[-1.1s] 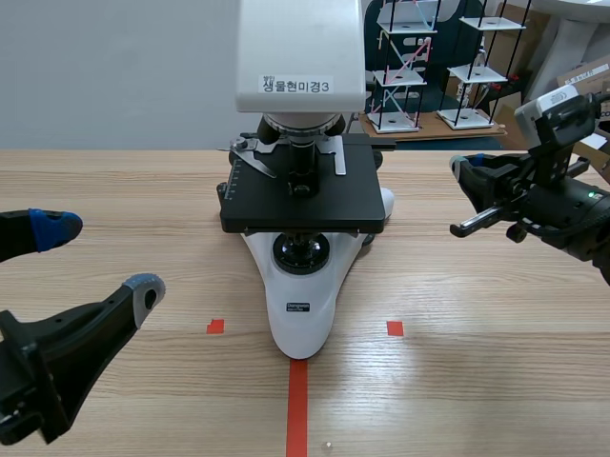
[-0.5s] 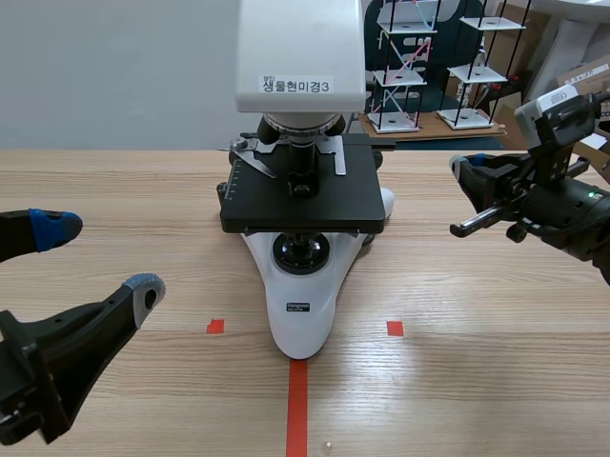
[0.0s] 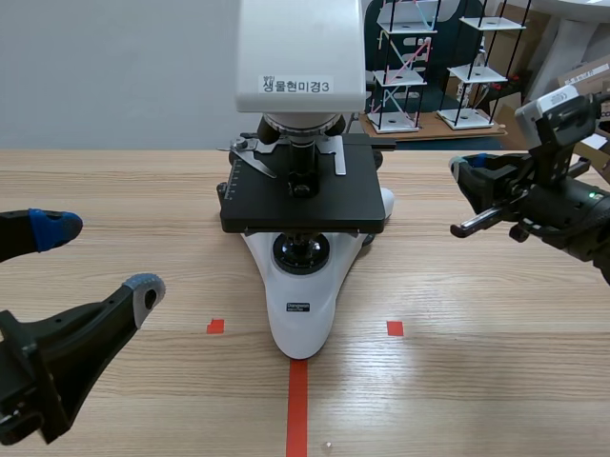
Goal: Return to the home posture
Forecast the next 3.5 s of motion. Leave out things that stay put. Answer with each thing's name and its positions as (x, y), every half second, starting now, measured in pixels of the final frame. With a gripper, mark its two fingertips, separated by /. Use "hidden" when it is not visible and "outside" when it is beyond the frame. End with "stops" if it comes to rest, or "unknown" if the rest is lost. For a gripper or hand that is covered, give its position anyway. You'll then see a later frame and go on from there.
robot's right gripper: (466, 166)/(472, 164) (463, 215)/(535, 178) (490, 245)/(584, 184) (477, 271)/(575, 205) stops

